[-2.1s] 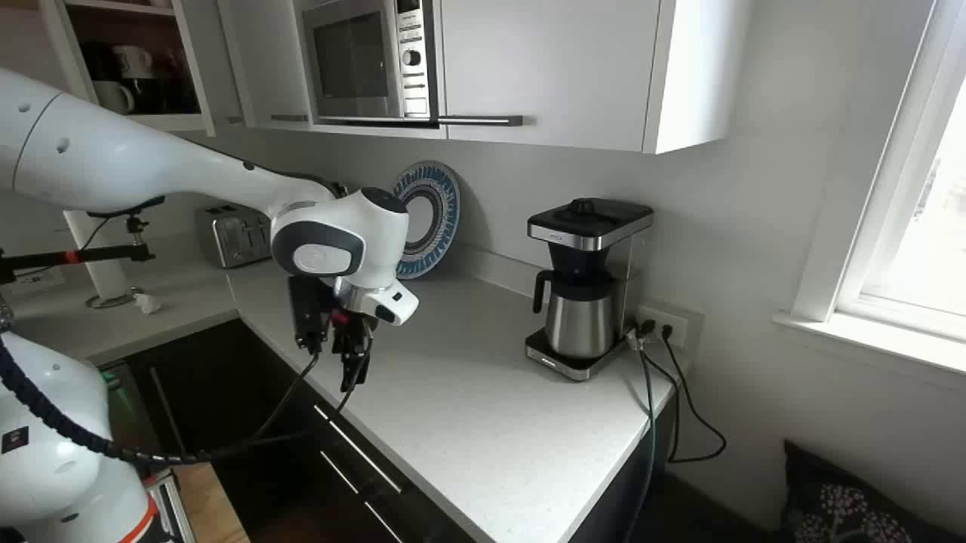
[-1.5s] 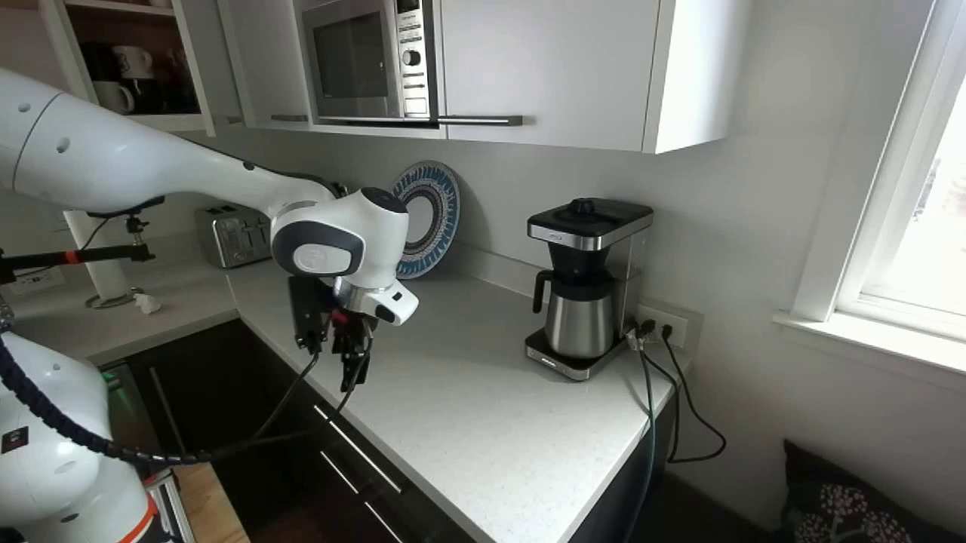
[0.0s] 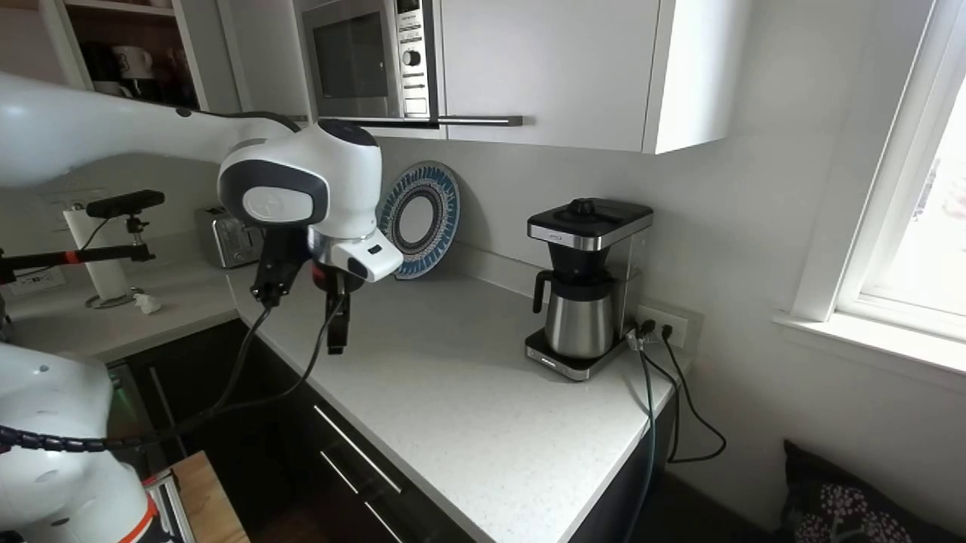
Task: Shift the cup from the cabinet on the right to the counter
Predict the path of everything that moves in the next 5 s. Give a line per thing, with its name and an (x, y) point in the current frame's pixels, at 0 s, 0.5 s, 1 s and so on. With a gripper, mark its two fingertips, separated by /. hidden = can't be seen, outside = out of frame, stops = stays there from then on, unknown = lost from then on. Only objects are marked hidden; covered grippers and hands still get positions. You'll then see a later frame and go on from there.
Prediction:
gripper: (336, 353)/(336, 317) (326, 331)/(331, 295) (323, 325)/(329, 289) (358, 263)/(357, 226) (369, 238)/(366, 201) (370, 234)/(367, 197) (375, 192)/(371, 151) (398, 165)/(395, 121) (425, 152)/(421, 110) (447, 141)/(444, 101) (454, 147)/(453, 110)

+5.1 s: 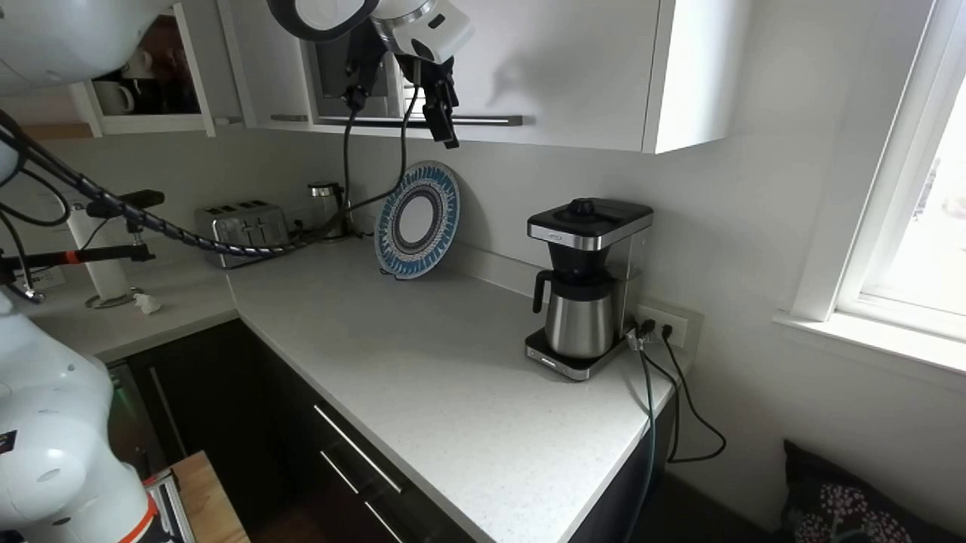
white cabinet door with metal handle: (546, 71) (546, 71) (546, 71) (546, 71) (542, 71) (533, 72) (523, 72) (509, 74) (493, 76) stops
gripper: (454, 147)/(454, 110) (457, 149)/(460, 114) (460, 153)/(462, 120) (463, 152)/(465, 124) (462, 136)/(462, 125) (454, 137)/(455, 126) (433, 141)/(433, 130) (428, 148)/(425, 137) (446, 160)/(439, 148) (454, 161)/(446, 148) (466, 167)/(452, 147)

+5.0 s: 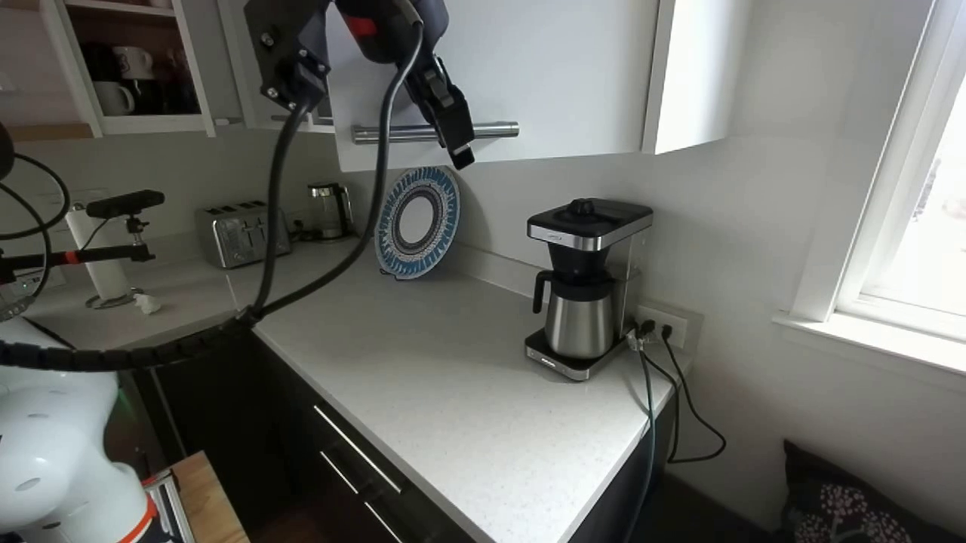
gripper: (466, 167)/(452, 147) (486, 156)/(450, 118) (474, 100)/(435, 72) (386, 44)/(362, 36) outside outside (218, 4)/(254, 8) (272, 22)/(302, 22) (304, 34)/(331, 30) stops

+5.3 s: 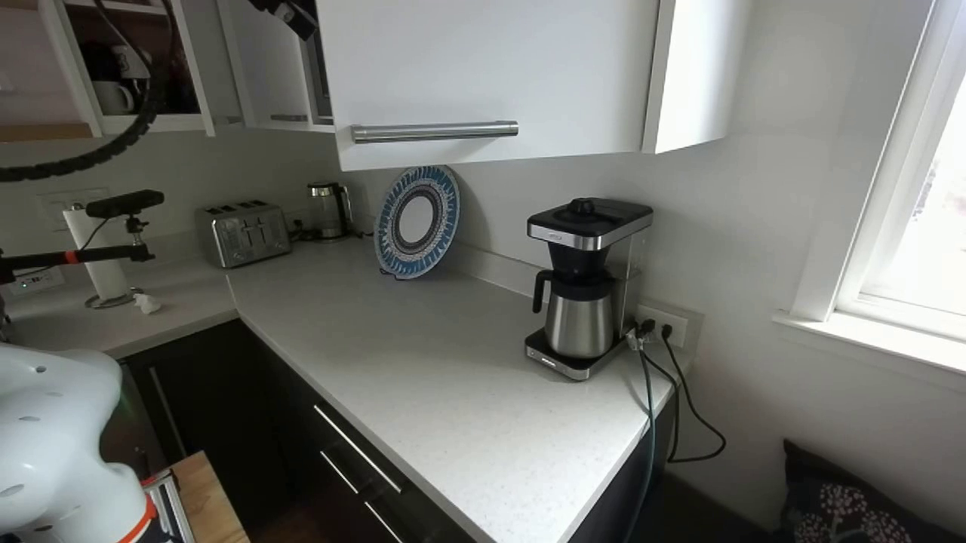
gripper: (318, 35)/(339, 31) (340, 19)/(363, 17) (376, 14)/(399, 14) (372, 10)/(395, 10) (372, 10)/(395, 10) (399, 22)/(420, 16) (455, 29)/(473, 21) (493, 33)/(509, 22) (517, 45)/(529, 33) (538, 43)/(546, 33) (551, 53)/(556, 42)

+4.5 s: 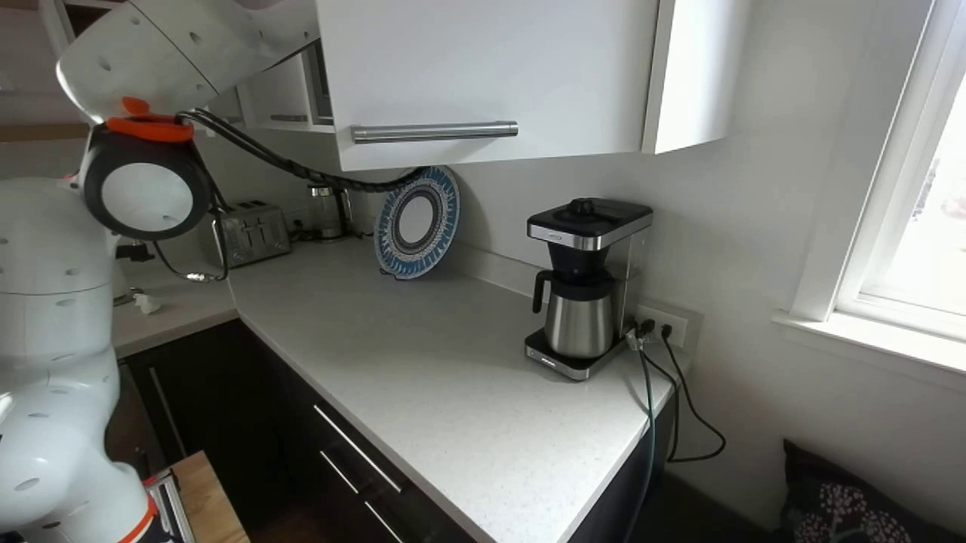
gripper: (539, 43)/(547, 33) (551, 54)/(557, 43) (559, 59)/(562, 51) (558, 65)/(559, 64) (556, 59)/(556, 59) (549, 34)/(549, 33) (526, 3)/(526, 2) outside (469, 14)/(470, 14) (450, 25)/(450, 25) (423, 66)/(423, 66)

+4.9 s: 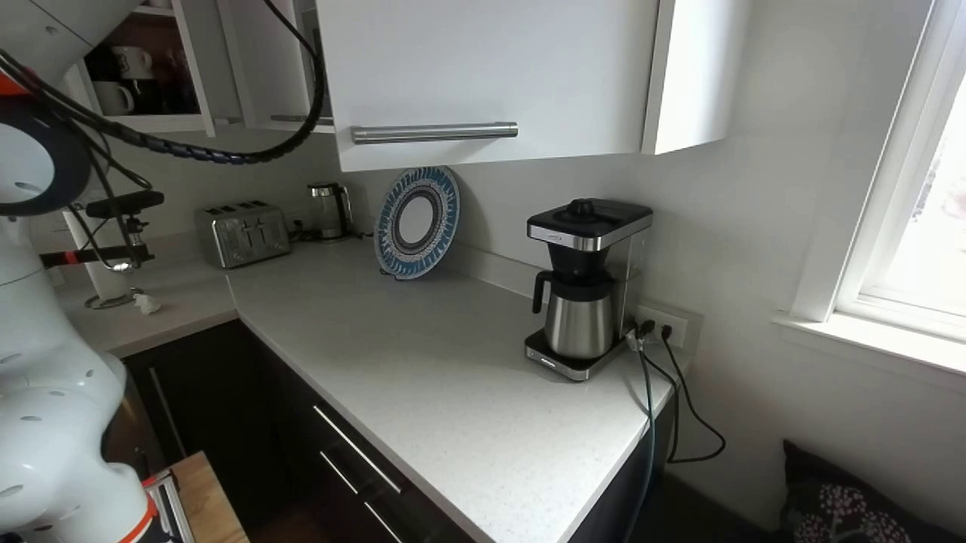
white paper cup with green logo: hidden hidden hidden hidden (413, 197) (422, 239) (424, 274) (427, 308) (443, 335) (460, 346) (467, 348)
gripper: (426, 60)/(426, 59) (412, 104)/(413, 104) (407, 119)/(408, 118) (411, 144)/(412, 144) (421, 188)/(421, 188) (429, 236)/(429, 236) (429, 276)/(429, 275) (432, 305)/(432, 305) (445, 335)/(445, 334) (464, 343)/(464, 343) (471, 342)/(471, 342)

